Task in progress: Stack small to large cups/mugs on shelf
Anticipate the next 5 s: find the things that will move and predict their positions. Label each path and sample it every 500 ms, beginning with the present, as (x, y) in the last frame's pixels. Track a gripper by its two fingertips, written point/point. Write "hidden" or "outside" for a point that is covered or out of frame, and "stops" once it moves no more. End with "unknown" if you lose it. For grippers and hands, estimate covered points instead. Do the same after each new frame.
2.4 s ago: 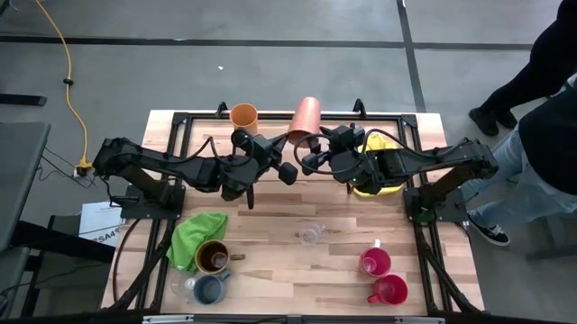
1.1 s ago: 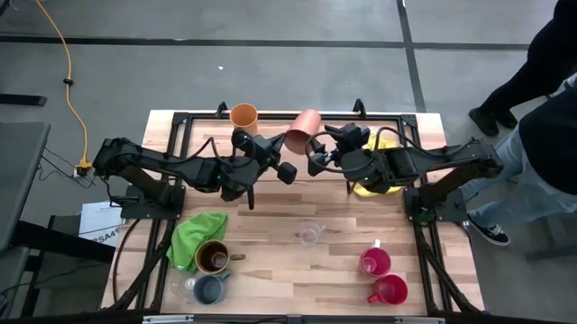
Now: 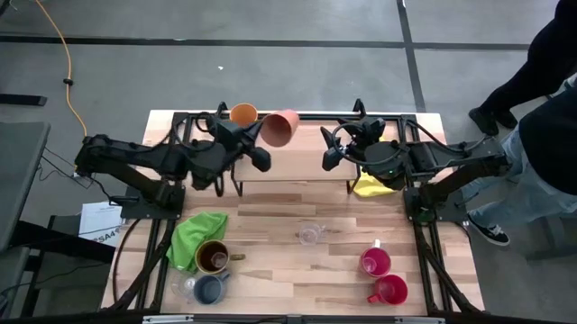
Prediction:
pink plastic cup: (279, 129) (258, 147) (265, 173) (276, 195) (275, 209) (274, 214) (274, 214) (274, 214) (275, 215) (275, 215) (280, 224)
robot's left gripper: (262, 121)/(262, 121) (242, 139)/(242, 139) (242, 145)/(242, 145) (245, 153)/(246, 153) (259, 189)/(259, 189) (262, 218)/(265, 227) (266, 208)/(272, 220) (267, 205)/(273, 215) (268, 202)/(275, 212) (271, 210)/(277, 220) (274, 226)/(279, 236)
robot's right gripper: (322, 128)/(337, 119) (322, 128)/(337, 120) (322, 128)/(337, 120) (318, 139)/(332, 128) (321, 167)/(331, 153) (326, 171)/(336, 157) stops

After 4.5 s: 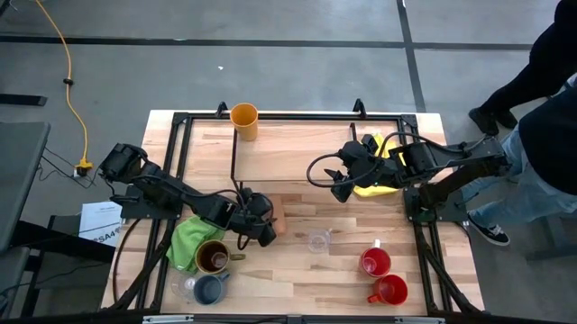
pink plastic cup: (275, 215) (280, 224) (274, 224) (266, 227) (258, 239) (258, 240) (259, 241) (264, 236) (268, 227) (270, 219) (275, 224)
robot's left gripper: (271, 210)/(277, 220) (274, 226)/(279, 236) (279, 199)/(283, 210) (269, 205)/(273, 216) (263, 212)/(266, 222) (260, 220)/(263, 231) (263, 231)/(266, 244) (269, 239)/(274, 252) (266, 230)/(270, 242) (261, 220)/(265, 226) (264, 225)/(264, 225)

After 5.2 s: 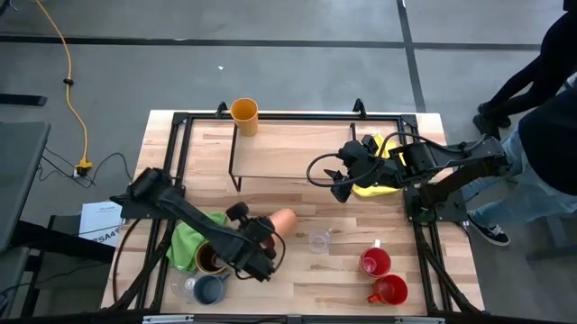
pink plastic cup: (277, 226) (264, 196) (256, 153) (239, 150) (234, 159) (238, 159) stops
robot's left gripper: (261, 220)/(261, 221) (246, 187)/(246, 187) (244, 149)/(244, 149) (216, 151)/(216, 151) (223, 158)/(223, 158) (226, 156)/(228, 157) (226, 150)/(232, 153) (232, 135)/(238, 137) (242, 140)/(248, 143) (242, 140)/(247, 143) (243, 145)/(248, 148)

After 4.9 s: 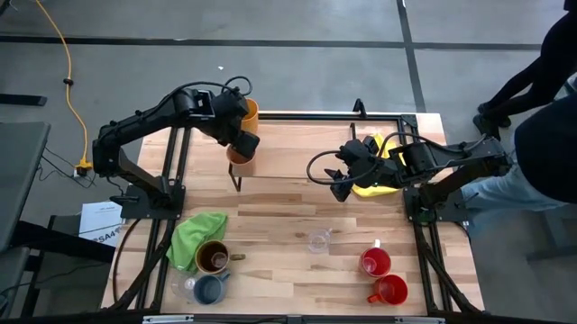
pink plastic cup: (242, 159) (242, 159) (242, 159) (242, 159) (242, 158) (242, 158) (241, 156) (241, 146) stops
robot's left gripper: (242, 144)/(247, 147) (242, 144)/(247, 147) (260, 150)/(262, 153) (253, 223)/(253, 223) (258, 193)/(258, 193) (249, 184)/(249, 184) (249, 172)/(249, 172) (247, 162)/(247, 162) (247, 161)/(247, 161) (253, 214)/(253, 214) (242, 201)/(242, 203)
robot's right gripper: (326, 170)/(336, 157) (326, 170)/(336, 157) (326, 170)/(336, 157) (326, 170)/(336, 157) (325, 169)/(335, 157) (325, 169)/(335, 157) (325, 169)/(336, 156) (325, 169)/(336, 156) (325, 169)/(336, 156) (325, 170)/(335, 157) (325, 183)/(332, 167)

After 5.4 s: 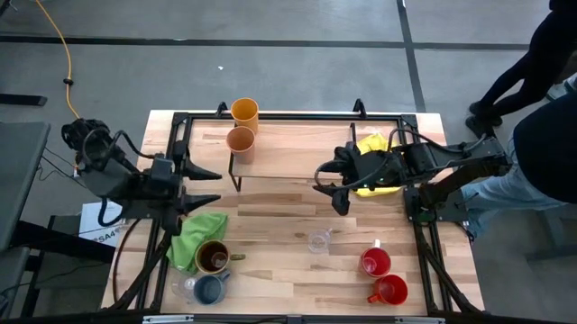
red mug with white handle: (375, 260) (375, 260) (375, 260) (375, 260) (375, 260) (376, 260) (377, 260) (380, 245) (349, 210) (304, 207) (294, 217)
robot's left gripper: (223, 177)/(222, 195) (244, 199)/(236, 215) (249, 188)/(244, 204) (250, 178)/(248, 193) (250, 176)/(248, 190) stops
robot's right gripper: (313, 188)/(318, 172) (312, 195)/(317, 180) (317, 200)/(322, 183) (352, 230)/(352, 212) (389, 255)/(395, 242) (382, 257)/(391, 245) (383, 254)/(388, 249) (388, 240)/(388, 240) (361, 194)/(361, 194) (309, 194)/(309, 194) (300, 210)/(300, 210)

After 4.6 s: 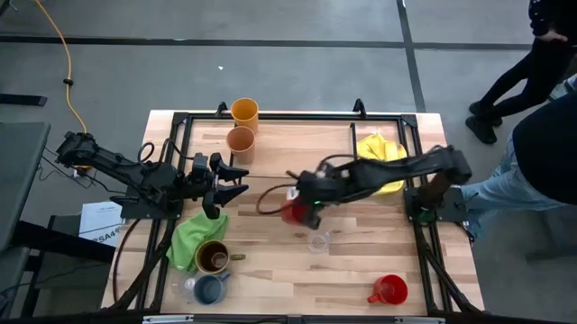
robot's left gripper: (249, 173)/(249, 186) (249, 173)/(249, 186) (249, 173)/(249, 186) (249, 173)/(249, 186) (249, 173)/(249, 186) (249, 173)/(249, 187) (249, 173)/(249, 188) (249, 174)/(249, 188) (262, 190)/(267, 201) (276, 209)/(287, 217) (272, 206)/(285, 213)
robot's right gripper: (304, 199)/(304, 199) (300, 212)/(300, 212) (299, 208)/(299, 208) (297, 211)/(297, 211) (289, 214)/(294, 208) (304, 208)/(307, 196) (343, 206)/(348, 197) (351, 193)/(352, 181) stops

